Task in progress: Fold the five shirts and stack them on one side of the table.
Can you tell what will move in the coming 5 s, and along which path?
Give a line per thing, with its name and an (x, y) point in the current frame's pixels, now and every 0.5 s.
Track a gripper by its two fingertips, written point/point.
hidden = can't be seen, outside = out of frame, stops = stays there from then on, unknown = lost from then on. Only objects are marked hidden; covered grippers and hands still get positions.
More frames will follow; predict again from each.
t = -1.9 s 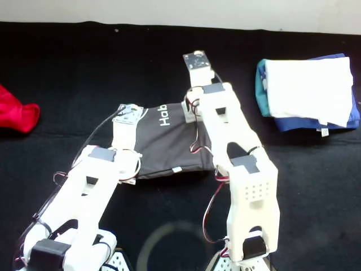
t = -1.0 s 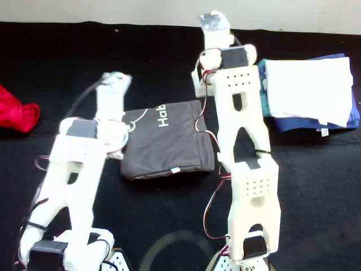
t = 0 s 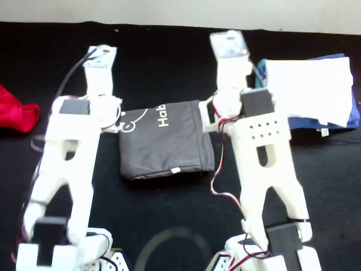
gray printed shirt: (166, 140) (166, 140) (166, 141) (166, 141) (166, 141) (166, 141) (167, 140) (175, 137) (212, 119) (254, 97) (282, 88)
left gripper: (105, 136)/(103, 129) (124, 127)/(121, 122) (125, 127)/(123, 122) (109, 126)/(106, 120) (90, 140)/(87, 133) (81, 149)/(79, 142) (80, 152)/(77, 145) (79, 156)/(77, 149) (83, 162)/(81, 156) stops
right gripper: (218, 133)/(223, 132) (207, 162)/(213, 161) (210, 164)/(215, 163) (214, 152)/(220, 151) (194, 134)/(210, 132) (188, 125)/(203, 123) (193, 123)/(202, 122) (204, 117)/(209, 117) (240, 99)/(244, 99) (269, 88)/(273, 88) (303, 83)/(308, 85)

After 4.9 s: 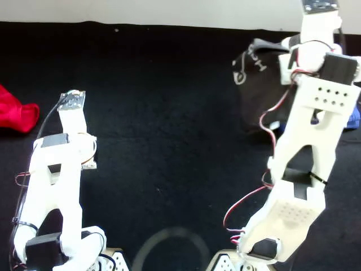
gray printed shirt: (278, 88) (298, 91) (303, 94) (309, 95) stops
right gripper: (296, 83)/(301, 84) (327, 86)/(331, 87) (334, 93)/(339, 94) (338, 98)/(344, 99) (334, 96)/(346, 101) (335, 86)/(345, 96) (324, 84)/(336, 93) (316, 88)/(328, 94) (327, 91)/(337, 97) (339, 86)/(345, 93) (334, 82)/(340, 89)

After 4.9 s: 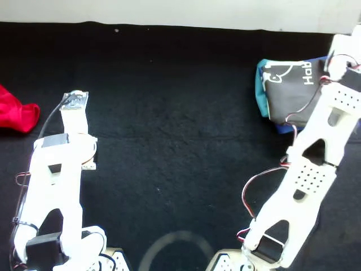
left gripper: (83, 165)/(81, 158) (85, 170)/(83, 163) (86, 171)/(83, 165) (86, 172)/(83, 165) (84, 170)/(82, 163) (52, 163)/(49, 156) outside outside outside outside outside
right gripper: (334, 80)/(341, 87) (332, 90)/(339, 96) (333, 98)/(339, 104) (335, 100)/(341, 105) (341, 90)/(347, 97) (330, 79)/(336, 85) (305, 78)/(312, 81) (276, 110)/(282, 111) (254, 165)/(261, 165) (253, 178)/(260, 178) (253, 178)/(260, 178)

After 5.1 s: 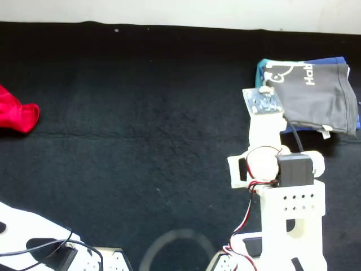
red shirt: (12, 112) (18, 113) (24, 114) (56, 114) (85, 127) (114, 140) (131, 148) (131, 148) (131, 148) (139, 138) (161, 124)
left gripper: outside outside outside (60, 97)/(56, 94) (64, 113)/(51, 108) (67, 129)/(46, 121) (63, 141)/(37, 132) (49, 145)/(21, 141) (36, 147)/(8, 148) (41, 150)/(14, 149) (62, 154)/(34, 148)
right gripper: (253, 178)/(260, 178) (250, 177)/(257, 177) (247, 176)/(254, 175) (243, 174)/(251, 173) (231, 168)/(240, 166) (219, 162)/(229, 158) (202, 154)/(213, 150) (180, 142)/(188, 139) (164, 130)/(170, 128) (189, 108)/(193, 106) (224, 93)/(229, 92)

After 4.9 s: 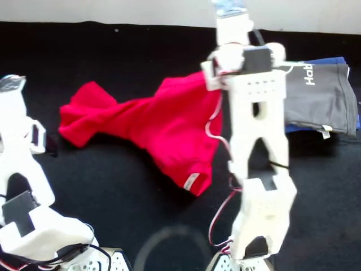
red shirt: (160, 124) (168, 122) (176, 120) (177, 120) (175, 118) (160, 130) (131, 142) (115, 150) (113, 151) (115, 153) (125, 140)
left gripper: (56, 156)/(27, 150) (85, 148)/(59, 140) (113, 139)/(92, 130) (116, 132)/(108, 128) (108, 117)/(104, 115) (80, 126)/(75, 124) (52, 152)/(48, 150) (34, 164)/(29, 162) (29, 166)/(25, 164) (29, 166)/(24, 164) (38, 168)/(34, 166)
right gripper: (222, 93)/(226, 92) (233, 94)/(238, 93) (245, 94)/(249, 94) (245, 95)/(250, 95) (246, 94)/(250, 94) (222, 128)/(228, 125) (183, 182)/(192, 173) (173, 185)/(187, 173) (175, 168)/(191, 158) (179, 165)/(186, 161) (194, 135)/(199, 133)

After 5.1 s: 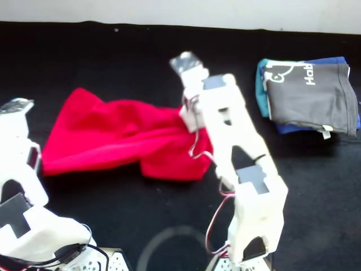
red shirt: (127, 136) (130, 131) (134, 126) (136, 124) (137, 124) (138, 124) (138, 124) (138, 124) (140, 127) (142, 130) (144, 132)
left gripper: (41, 168)/(36, 166) (51, 166)/(46, 164) (61, 164)/(57, 162) (65, 164)/(61, 161) (65, 164)/(61, 161) (65, 164)/(61, 161) (65, 164)/(61, 161) (65, 164)/(61, 161) (66, 165)/(62, 163) stops
right gripper: (198, 128)/(202, 125) (201, 123)/(208, 120) (205, 119)/(214, 115) (202, 128)/(214, 123) (195, 145)/(209, 139) (193, 157)/(208, 150) (199, 154)/(210, 149) (204, 152)/(209, 150) (208, 164)/(213, 161) (212, 175)/(216, 173) (215, 183)/(220, 180)

